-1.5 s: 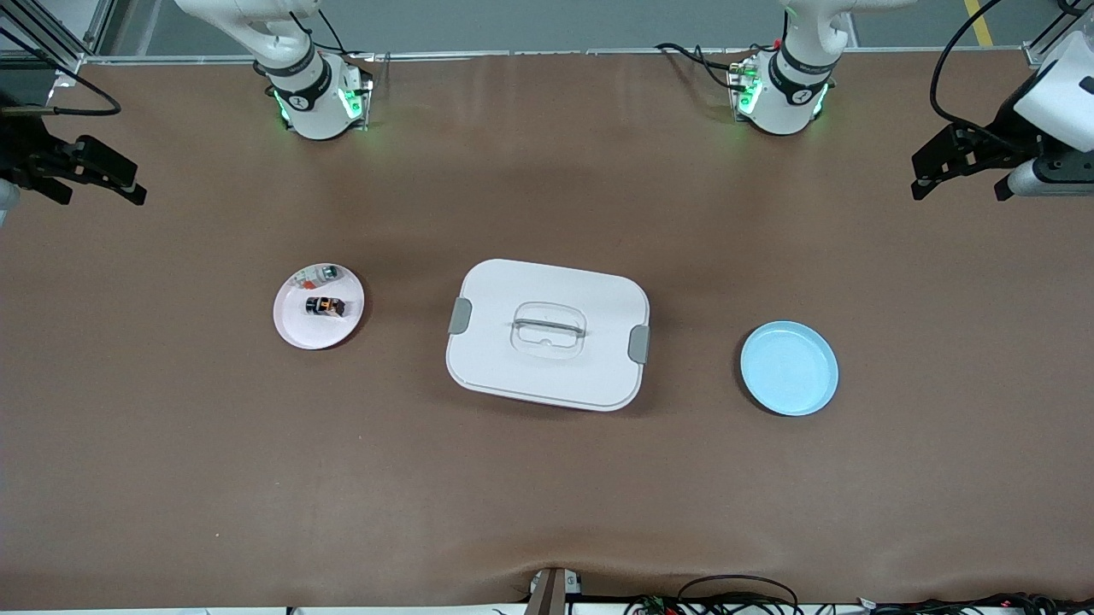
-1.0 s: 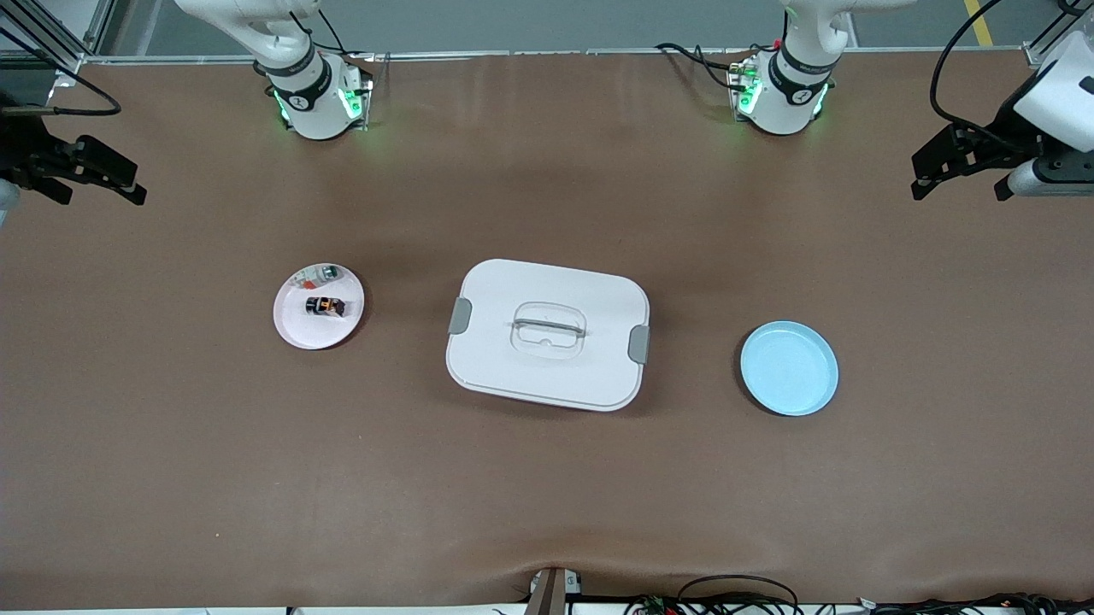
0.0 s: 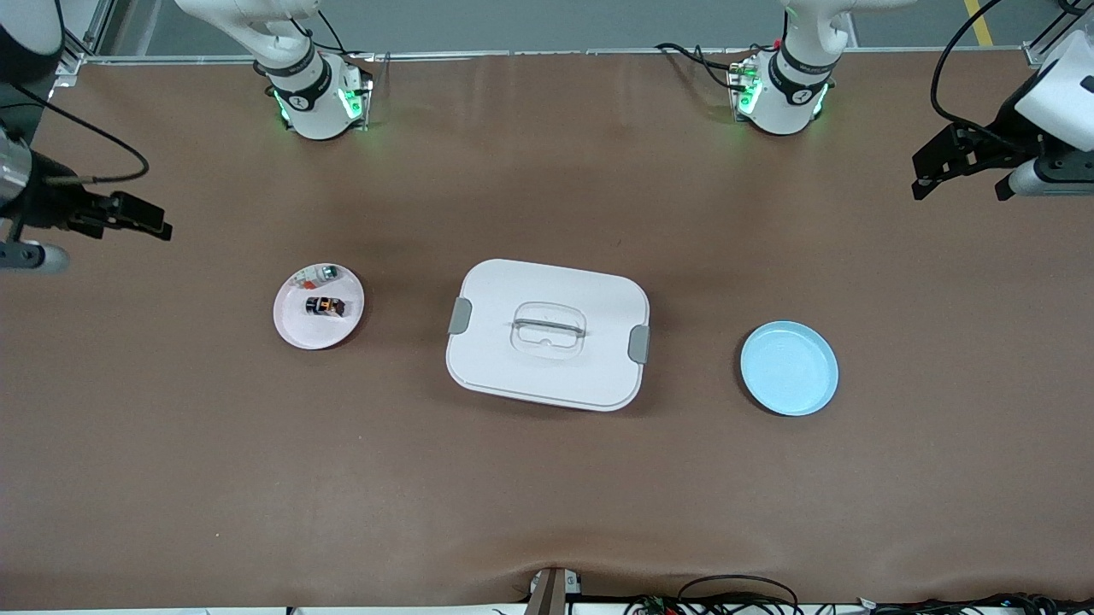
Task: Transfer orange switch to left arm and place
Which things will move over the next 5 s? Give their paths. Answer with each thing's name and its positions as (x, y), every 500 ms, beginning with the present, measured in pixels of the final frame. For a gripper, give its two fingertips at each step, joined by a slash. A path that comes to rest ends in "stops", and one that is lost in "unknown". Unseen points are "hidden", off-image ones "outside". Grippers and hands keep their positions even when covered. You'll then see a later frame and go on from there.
robot's right gripper: (103, 231)/(166, 232) (115, 251)/(174, 253) (189, 286)/(238, 289) (242, 299)/(287, 304) (270, 309)/(312, 315) (291, 306)/(332, 311) (297, 307)/(338, 313) (301, 308)/(341, 314) (307, 306)/(347, 311) stops

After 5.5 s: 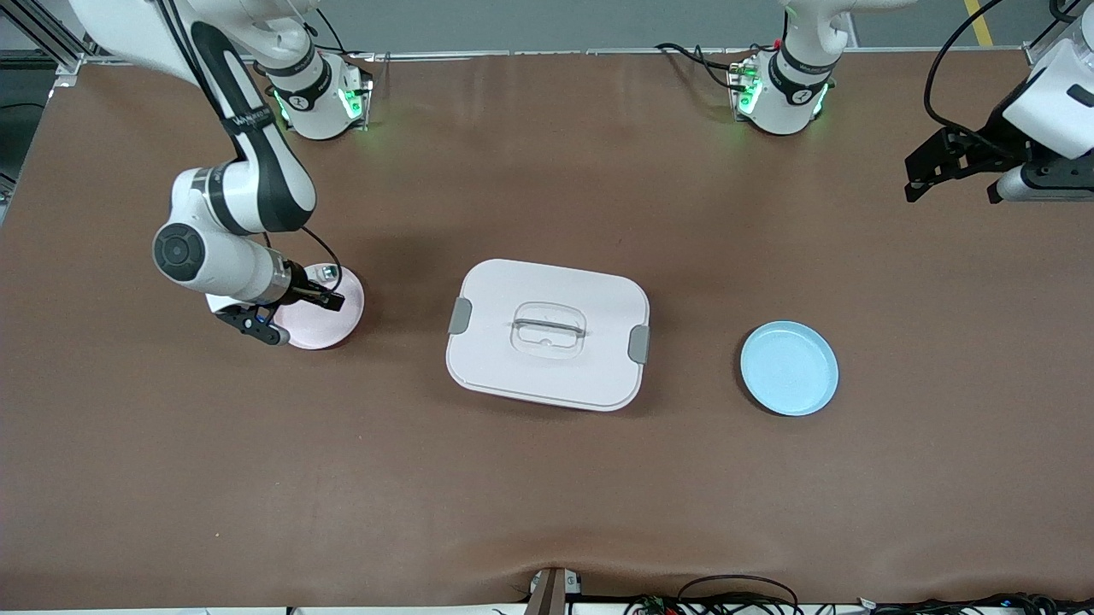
orange and black switch: (325, 301) (361, 294) (442, 285) (543, 284) (597, 282) (650, 280) (654, 280) (655, 280) (655, 280) (661, 278) (666, 275)
robot's left gripper: (911, 196)/(986, 198) (899, 198)/(972, 201) (856, 191)/(928, 200) (798, 183)/(862, 200) (736, 195)/(791, 214) (697, 237)/(747, 254) (678, 239)/(724, 258) (662, 253)/(704, 271) (649, 262)/(690, 279) (635, 266)/(673, 281) (636, 266)/(668, 280)
robot's right gripper: (308, 287)/(337, 301) (349, 273)/(373, 298) (442, 259)/(456, 296) (542, 256)/(549, 300) (645, 262)/(645, 307) (659, 255)/(654, 303) (664, 253)/(658, 302) (665, 255)/(658, 304) (666, 255)/(659, 303) (674, 249)/(667, 298) (675, 249)/(668, 298)

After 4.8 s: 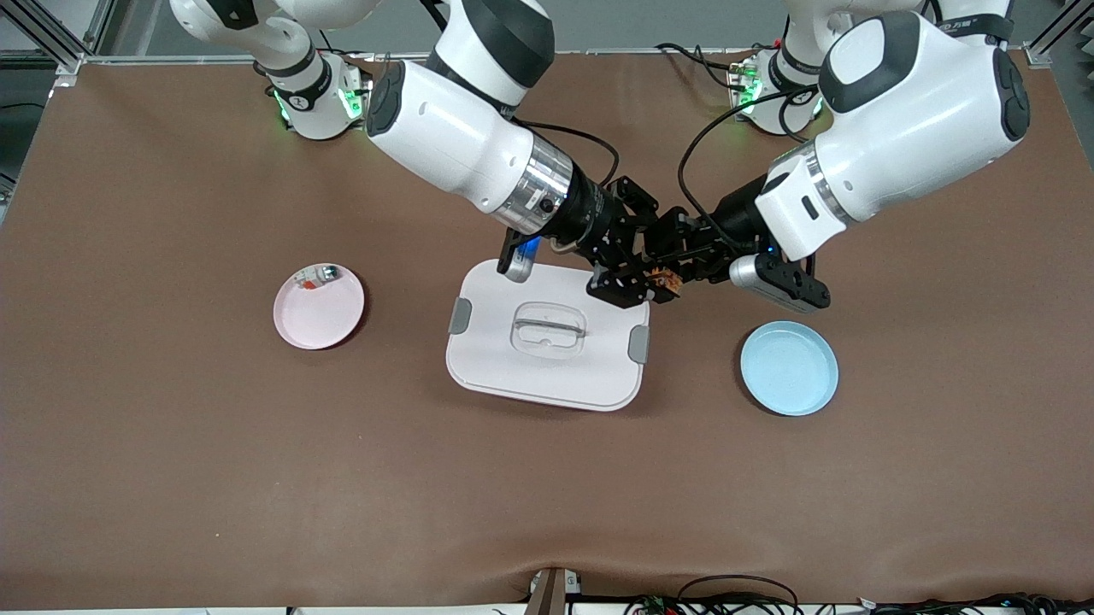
orange and black switch: (665, 275) (668, 275) (670, 275) (675, 273) (719, 285) (751, 296) (792, 312) (808, 341) (804, 353) (800, 365) (796, 368)
robot's left gripper: (634, 266)/(666, 280) (642, 268)/(674, 283) (646, 271)/(667, 281) (652, 268)/(673, 278) (701, 276)/(723, 288) (737, 281)/(758, 298) (787, 299)/(803, 321) (805, 331)/(814, 354) (808, 349)/(813, 371) (799, 360)/(801, 380) (786, 359)/(788, 378)
robot's right gripper: (676, 248)/(668, 297) (675, 249)/(668, 298) (676, 250)/(669, 298) (681, 247)/(674, 295) (675, 244)/(665, 309) (625, 252)/(628, 315) (465, 254)/(507, 292) (293, 263)/(355, 266) (167, 253)/(229, 252) (94, 235)/(155, 237) (86, 239)/(149, 241)

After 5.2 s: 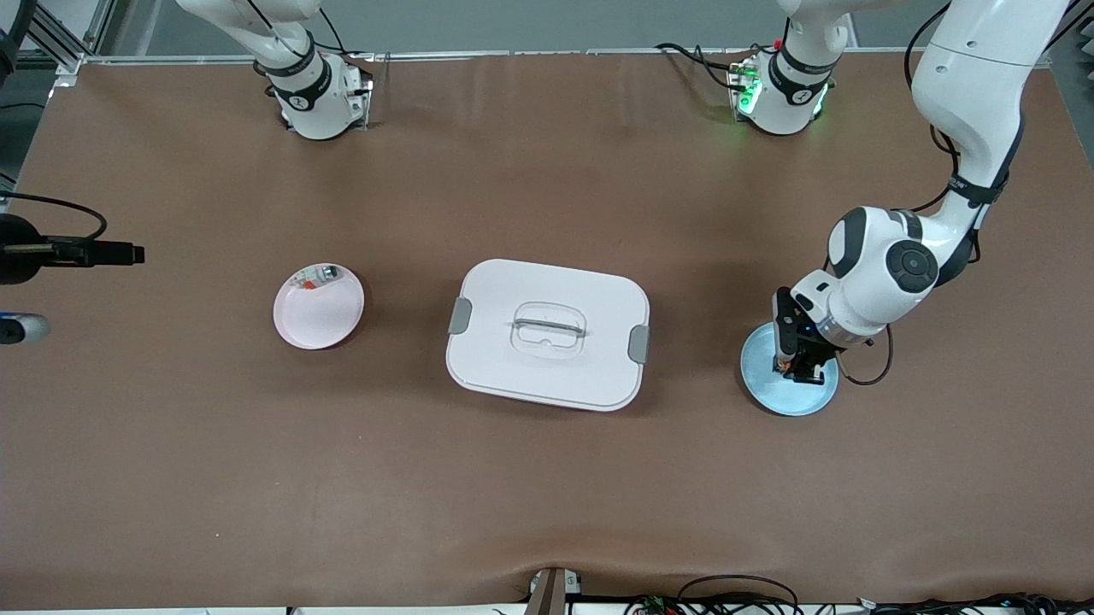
robot's left gripper: (787, 358)/(789, 376) (792, 358)/(794, 376) (787, 357)/(788, 375) (786, 349)/(789, 383) (799, 348)/(813, 391) (838, 321)/(876, 368) (878, 287)/(943, 315) (891, 252)/(963, 261) (905, 226)/(980, 225) (926, 223)/(1003, 220) (927, 213)/(1006, 210)
robot's right gripper: (76, 251)/(140, 254) (41, 252)/(110, 263) (26, 256)/(99, 261) (46, 242)/(117, 245) (67, 225)/(136, 227) (78, 211)/(145, 212) (74, 209)/(142, 207) (64, 205)/(134, 202) (65, 200)/(134, 202) stops

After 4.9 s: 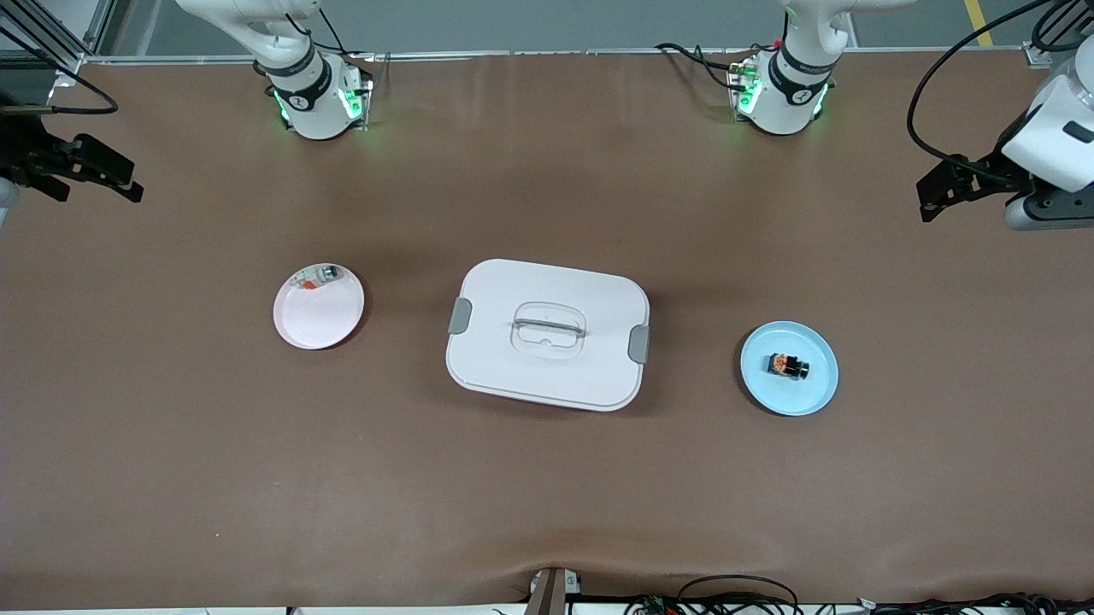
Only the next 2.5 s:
robot's left gripper: (926, 216)/(1004, 213) (927, 208)/(1006, 206) (916, 201)/(992, 202) (911, 195)/(986, 196) stops

